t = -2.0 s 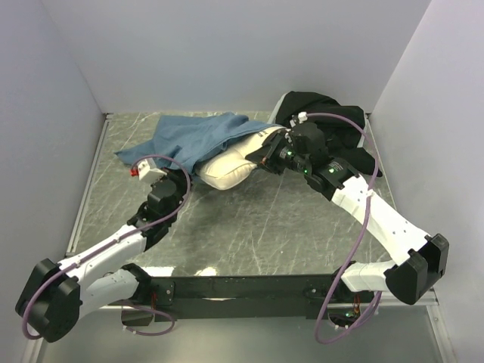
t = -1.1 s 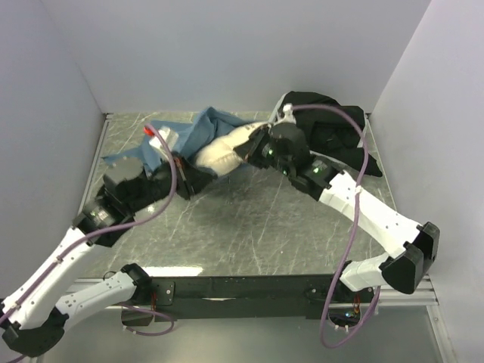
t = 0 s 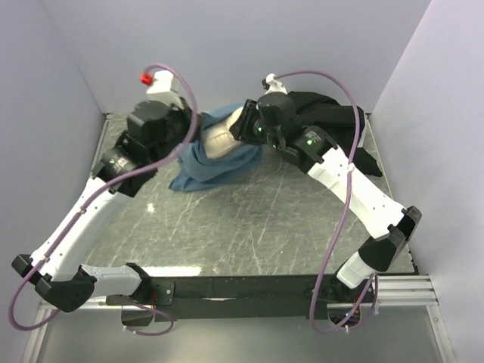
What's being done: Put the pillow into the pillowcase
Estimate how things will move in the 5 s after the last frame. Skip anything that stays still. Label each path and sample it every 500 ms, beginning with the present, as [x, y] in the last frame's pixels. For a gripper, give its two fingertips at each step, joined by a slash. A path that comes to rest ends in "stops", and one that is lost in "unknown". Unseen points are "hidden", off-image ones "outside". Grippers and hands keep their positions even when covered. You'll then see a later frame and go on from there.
cream pillow: [223, 141] [214, 144] [208, 163] [209, 156] [209, 140] [209, 126] hidden hidden hidden hidden hidden
blue pillowcase: [216, 153] [210, 131] [212, 130] [211, 129] [206, 126] [206, 128] [226, 158] [202, 151] [195, 201] [206, 218] [222, 223]
robot's left gripper: [202, 116]/[202, 116] [155, 101]/[155, 101] [163, 111]/[163, 111] [164, 112]/[164, 112] [163, 110]/[163, 110] [129, 65]/[129, 65] [113, 51]/[113, 51] [96, 16]/[96, 16] [179, 47]/[179, 47] [241, 126]/[241, 126] [226, 135]/[244, 128]
robot's right gripper: [231, 129]/[239, 130] [279, 126]/[298, 132] [246, 187]/[261, 189] [238, 193]/[249, 196] [240, 188]/[241, 189] [284, 96]/[284, 96] [315, 61]/[315, 61] [285, 82]/[285, 82] [238, 206]/[238, 206] [267, 228]/[267, 228] [327, 187]/[327, 187]

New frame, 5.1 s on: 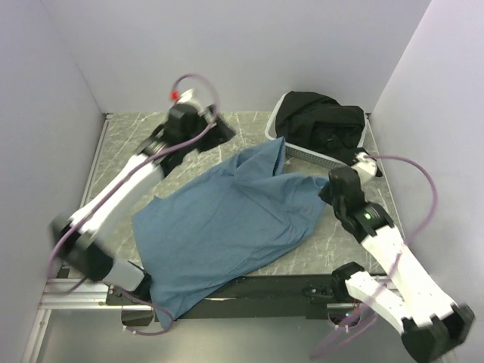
blue pillowcase: [224, 224] [215, 229] [206, 190] [208, 188] [200, 192] [198, 193] [198, 193] [199, 193] [211, 197] stops
robot's left gripper: [217, 141]/[234, 133] [204, 220]/[205, 219] [195, 160]/[195, 160] [179, 164]/[190, 154] [201, 189]/[208, 185] [213, 232]/[228, 230] [213, 238]/[228, 236] [209, 237]/[222, 235] [188, 218]/[196, 214] [167, 213]/[176, 203] [171, 216]/[176, 211]
robot's right gripper: [325, 187]/[325, 187] [281, 222]/[281, 222] [239, 228]/[239, 228] [232, 274]/[232, 274] [233, 253]/[252, 248] [287, 209]/[299, 217] [282, 214]/[292, 221] [288, 212]/[288, 212] [316, 196]/[317, 197] [266, 226]/[274, 228] [242, 277]/[254, 275]

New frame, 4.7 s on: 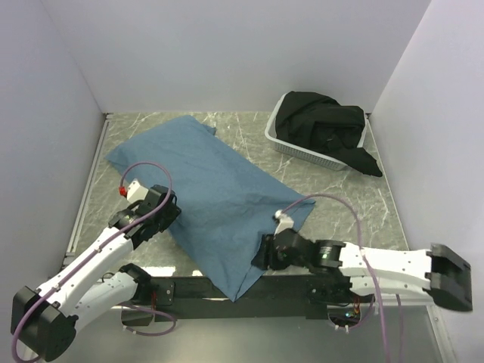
blue pillowcase: [211, 197] [211, 197] [211, 197] [211, 198] [212, 203] [210, 195] [206, 188] stops
robot's left gripper: [168, 218]/[177, 208] [171, 215]/[174, 211] [171, 216]/[174, 212] [172, 213]/[172, 213] [182, 232]/[182, 232] [201, 232]/[201, 232] [168, 208]/[168, 208] [156, 206]/[164, 198] [195, 238]/[205, 235] [203, 258]/[219, 258] [206, 270]/[221, 273]
robot's right gripper: [252, 262]/[262, 262] [234, 277]/[246, 276] [236, 273]/[244, 274] [226, 277]/[226, 277] [247, 309]/[247, 309] [259, 247]/[259, 247] [236, 273]/[236, 273] [220, 290]/[231, 284] [284, 207]/[294, 212] [286, 205]/[295, 210] [288, 207]/[292, 209]

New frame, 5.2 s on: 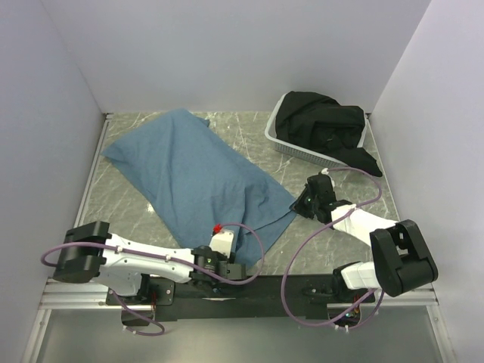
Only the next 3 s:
blue pillowcase: [203, 189] [204, 189] [207, 190] [218, 201] [221, 209] stops
robot's left gripper: [206, 273]/[223, 277] [212, 269]/[224, 272] [221, 274]/[221, 274] [241, 299]/[241, 299] [244, 308]/[254, 316] [242, 257]/[267, 266] [203, 214]/[229, 210]
robot's right gripper: [291, 207]/[291, 207] [295, 204]/[295, 204] [307, 197]/[307, 197] [318, 201]/[318, 201] [316, 192]/[327, 203] [305, 182]/[323, 195] [281, 196]/[302, 202]

